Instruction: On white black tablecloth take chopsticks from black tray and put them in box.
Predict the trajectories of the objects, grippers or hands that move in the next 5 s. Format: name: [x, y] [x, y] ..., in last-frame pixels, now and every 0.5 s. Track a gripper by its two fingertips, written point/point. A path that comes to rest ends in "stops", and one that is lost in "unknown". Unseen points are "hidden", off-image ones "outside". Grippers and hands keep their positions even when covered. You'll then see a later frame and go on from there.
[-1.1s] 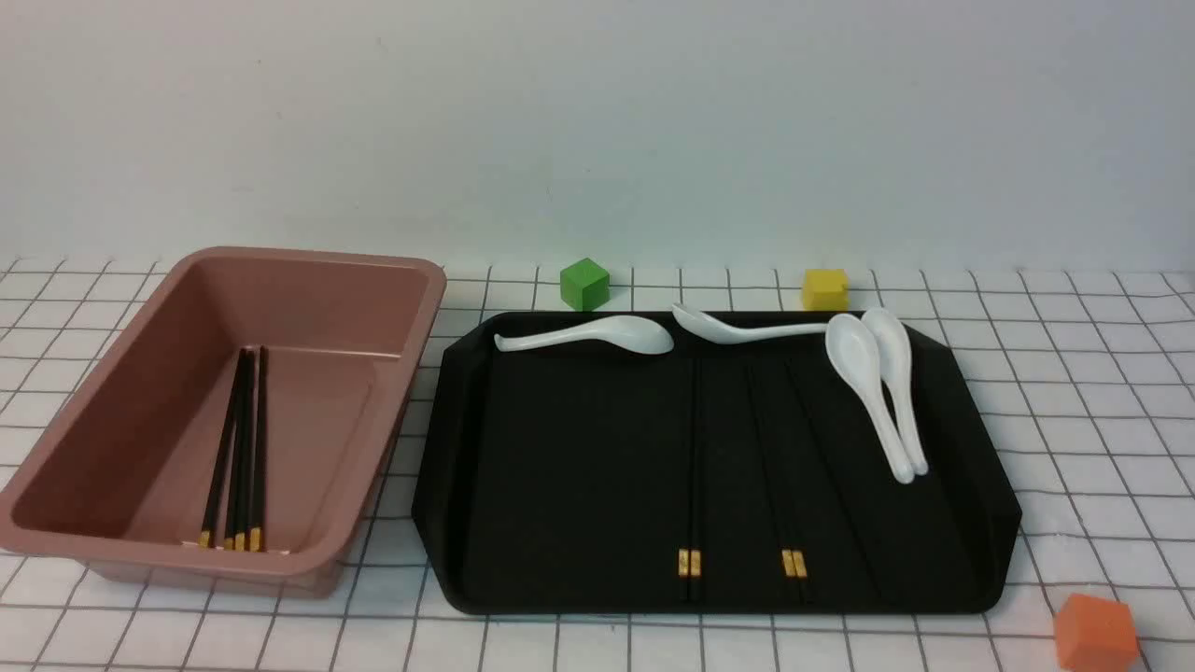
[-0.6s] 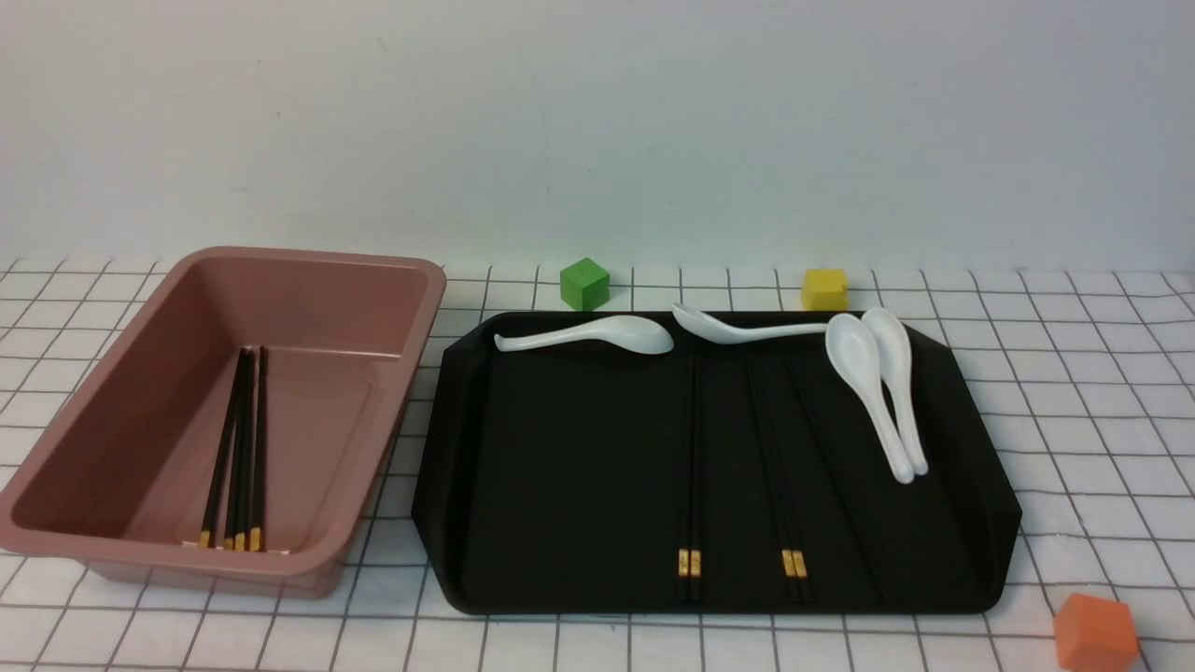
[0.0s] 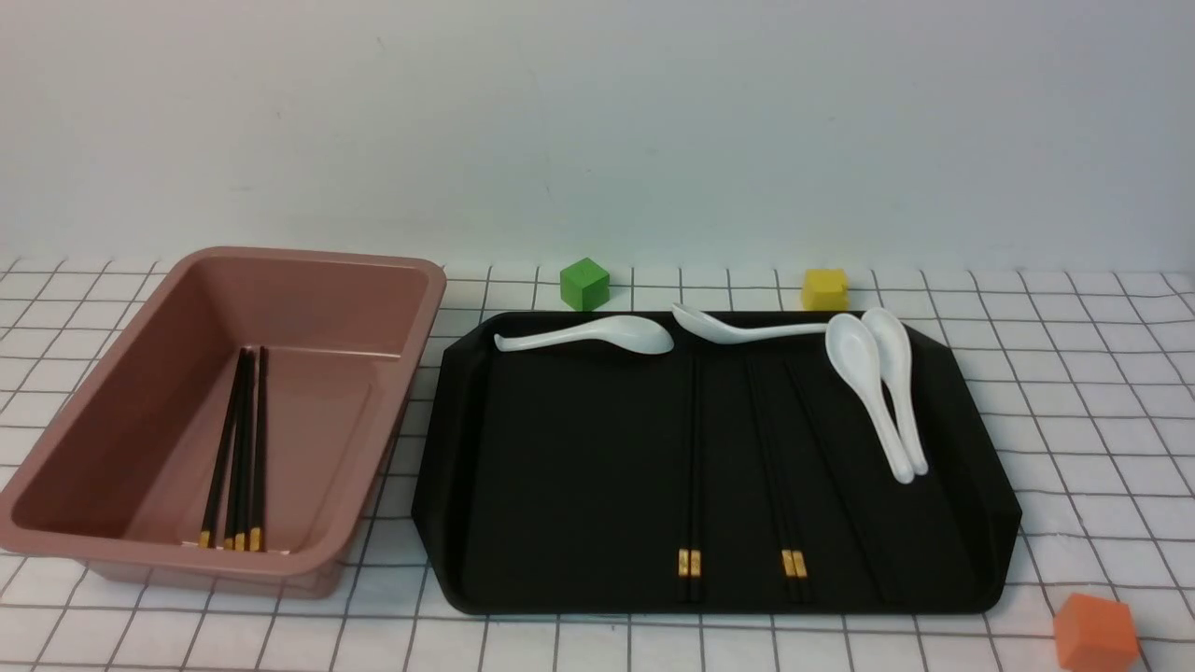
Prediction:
black chopstick with gold band: [691, 474] [691, 474] [691, 474] [691, 474] [691, 474] [691, 474] [691, 474] [693, 457] [659, 339] [275, 298] [252, 425]
black chopstick with gold band: [700, 474] [700, 474] [700, 474] [700, 474] [700, 474] [700, 474] [700, 474] [702, 457] [670, 339] [286, 298] [267, 425]
robot's left gripper: outside outside outside/[136, 667] [233, 539]/[233, 539] [433, 654]/[433, 654] [636, 520]/[671, 525] [660, 525]/[715, 532] [679, 550]/[698, 552] [685, 382]/[710, 382] [226, 413]/[253, 409] [243, 482]/[265, 478]

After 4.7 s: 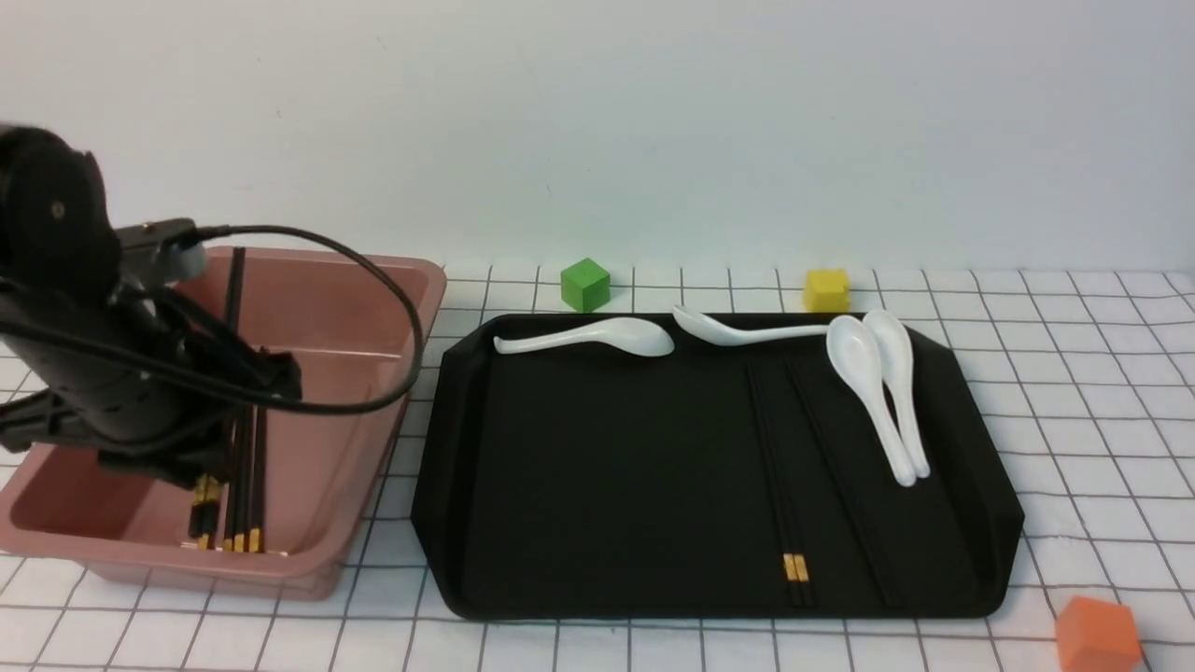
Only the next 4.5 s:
black chopstick with gold band: [213, 392] [286, 454] [258, 454] stops
black chopstick with gold band: [224, 392] [304, 454] stops
robot's left gripper: [199, 473]/[223, 468] [247, 521]/[282, 514] [118, 357]/[118, 357] outside [32, 580]/[32, 580] [29, 573]/[29, 573] outside outside stops

